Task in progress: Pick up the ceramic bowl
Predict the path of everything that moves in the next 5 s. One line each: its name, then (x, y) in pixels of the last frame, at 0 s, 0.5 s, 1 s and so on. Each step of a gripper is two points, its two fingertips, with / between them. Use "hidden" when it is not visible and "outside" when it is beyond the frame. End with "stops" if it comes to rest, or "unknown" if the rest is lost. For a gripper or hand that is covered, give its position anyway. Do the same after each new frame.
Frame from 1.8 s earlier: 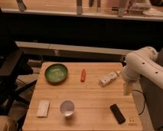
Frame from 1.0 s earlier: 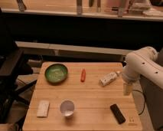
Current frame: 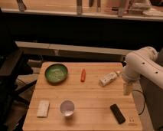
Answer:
robot's right gripper: (126, 94)/(121, 75) (119, 90)/(113, 72) (114, 87)/(107, 70) (106, 84)/(98, 68) (102, 81)/(92, 65) (98, 78)/(88, 63) (95, 76)/(85, 62) (92, 75)/(80, 61) (88, 74)/(76, 61) (86, 74)/(73, 61) (83, 73)/(71, 62)

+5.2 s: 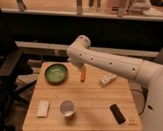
robot's right gripper: (83, 73)/(70, 62) (81, 73)/(69, 62) (79, 73)/(66, 62) (78, 72)/(65, 63) (77, 72)/(64, 63) (76, 72)/(62, 63) (75, 73)/(62, 65) (75, 75)/(62, 68) (75, 76)/(61, 71) (75, 77)/(61, 72) (74, 78)/(61, 72)

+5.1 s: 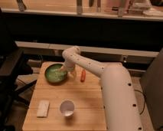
green ceramic bowl: (56, 74) (56, 74) (56, 74) (56, 74) (56, 74) (58, 74) (59, 74) (60, 73) (61, 73) (62, 72) (62, 71)
robot's right gripper: (75, 78)/(61, 72) (75, 78)/(61, 73) (75, 79)/(62, 73) (75, 79)/(62, 74) (74, 79)/(62, 75) (70, 78)/(66, 77) (70, 78)/(69, 77) (71, 76)/(70, 76) (72, 74)/(71, 74) (72, 74)/(72, 73) (73, 72)/(72, 72)

